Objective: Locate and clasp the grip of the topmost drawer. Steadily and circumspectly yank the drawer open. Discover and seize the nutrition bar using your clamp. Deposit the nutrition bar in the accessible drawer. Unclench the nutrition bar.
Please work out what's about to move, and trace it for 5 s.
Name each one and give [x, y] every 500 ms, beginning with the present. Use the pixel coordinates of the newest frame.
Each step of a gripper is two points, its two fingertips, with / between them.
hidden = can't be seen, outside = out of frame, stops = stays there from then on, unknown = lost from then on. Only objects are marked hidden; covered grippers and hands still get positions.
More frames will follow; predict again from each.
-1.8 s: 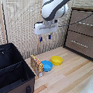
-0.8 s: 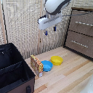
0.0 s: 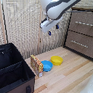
gripper: [57, 29]/[51, 34] [57, 27]/[52, 33] [57, 26]/[53, 33] [57, 21]/[52, 29] [61, 20]/[56, 29] [68, 21]/[64, 29] [77, 20]/[73, 28] [85, 20]/[81, 28] [89, 21]/[84, 30] [88, 23]/[86, 27] [87, 24]/[86, 25]

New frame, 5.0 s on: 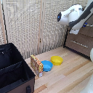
brown fabric drawer with metal handle: [83, 23] [80, 25] [78, 26] [77, 27] stops
gripper: [87, 24]/[86, 25] [79, 26]/[78, 28] [71, 30]/[71, 31] [70, 30]/[68, 35] [66, 27]/[63, 36] [61, 26]/[59, 35] [59, 30]/[56, 38] [57, 33]/[52, 41] [52, 37]/[47, 44] [47, 38]/[40, 44] [44, 42]/[36, 47]

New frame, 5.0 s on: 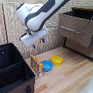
yellow and red nutrition bar box: [37, 66] [37, 66] [37, 66] [37, 66] [37, 66] [37, 65] [36, 57] [34, 47] [34, 35] [36, 23] [45, 10]
gripper: [44, 42]/[36, 47] [42, 49]/[33, 53] [40, 53]/[32, 57] [41, 58]/[33, 61] [41, 61]/[33, 64] [38, 62]/[36, 63] [37, 57]/[34, 58] [34, 45]/[32, 45] [34, 32]/[31, 33] [36, 20]/[33, 21] [45, 7]/[42, 8]

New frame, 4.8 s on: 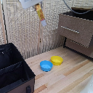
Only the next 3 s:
yellow and red nutrition bar box: [40, 15] [51, 2] [64, 1] hidden hidden [86, 3] [81, 16]
gripper: [41, 12]/[38, 13] outside outside outside outside outside outside

